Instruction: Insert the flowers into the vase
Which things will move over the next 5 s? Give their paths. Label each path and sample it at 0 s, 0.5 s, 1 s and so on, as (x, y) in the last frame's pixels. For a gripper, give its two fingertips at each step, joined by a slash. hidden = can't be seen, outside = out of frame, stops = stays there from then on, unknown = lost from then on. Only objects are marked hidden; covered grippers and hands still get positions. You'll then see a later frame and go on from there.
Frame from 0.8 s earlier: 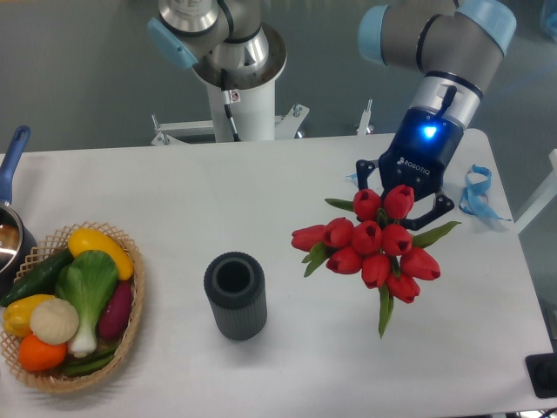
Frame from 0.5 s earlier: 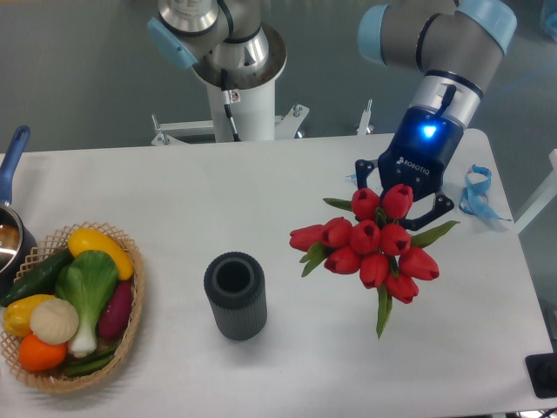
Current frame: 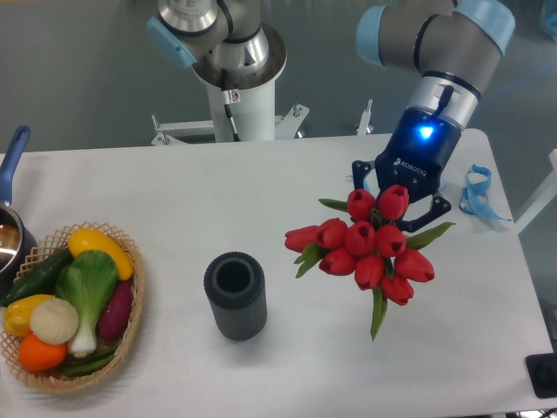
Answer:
red tulip bouquet: (367, 246) (350, 233) (287, 208) (226, 189) (207, 206) (200, 229) (210, 256) (217, 266) (238, 272) (243, 271) (243, 271)
Robotiq gripper: (380, 224)/(391, 228) (364, 219)/(374, 225) (306, 209)/(315, 216) (248, 201)/(255, 210) (229, 214)/(236, 223) (219, 232)/(226, 242) (225, 255)/(232, 265) (230, 266)/(237, 275) (228, 239)/(270, 292) (250, 224)/(301, 279) (321, 203)/(375, 240)

